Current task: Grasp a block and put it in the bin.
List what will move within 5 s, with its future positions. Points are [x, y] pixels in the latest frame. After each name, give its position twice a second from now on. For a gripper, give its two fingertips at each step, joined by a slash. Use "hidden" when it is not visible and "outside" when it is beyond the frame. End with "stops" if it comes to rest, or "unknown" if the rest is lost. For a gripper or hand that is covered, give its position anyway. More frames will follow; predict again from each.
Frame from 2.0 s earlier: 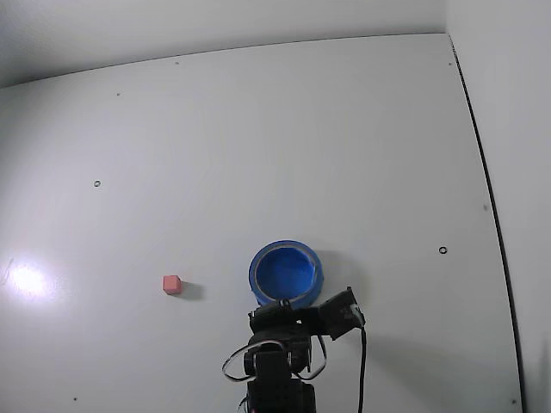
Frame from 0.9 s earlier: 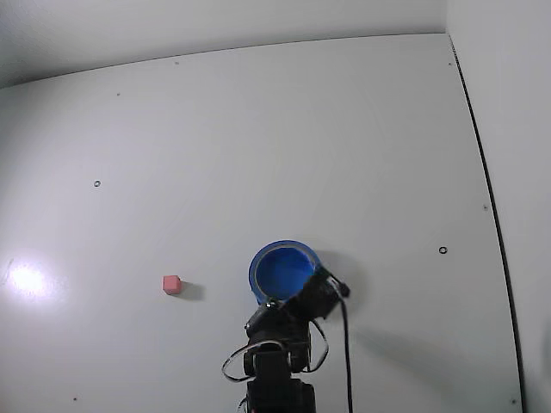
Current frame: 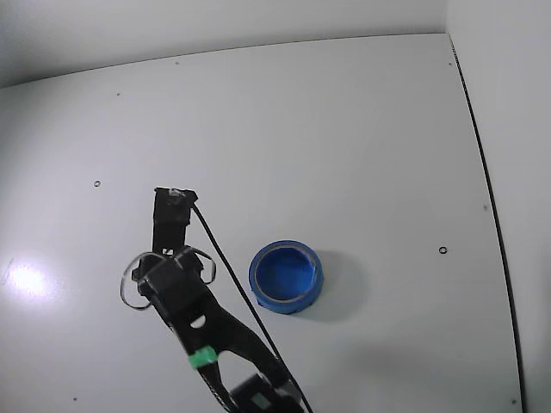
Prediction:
gripper: [173, 276]/[139, 265] [179, 288]/[147, 278] [174, 280]/[142, 271] [174, 281]/[147, 273] [180, 268]/[170, 265] [259, 224]/[251, 217] [300, 270]/[293, 261] [301, 272]/[286, 255] [295, 232]/[293, 230] [286, 251]/[286, 248] [297, 309]/[297, 309]

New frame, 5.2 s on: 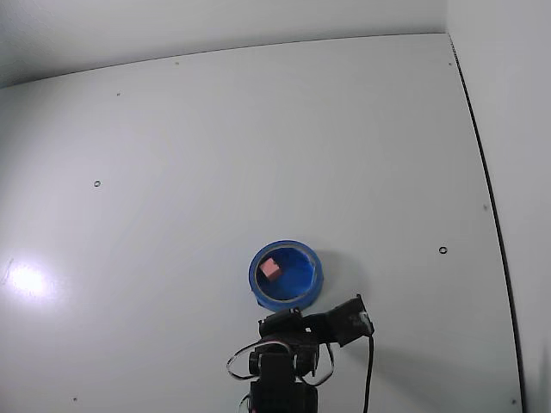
gripper: [298, 320]/[298, 320] [293, 321]/[293, 321] [279, 322]/[279, 322] stops

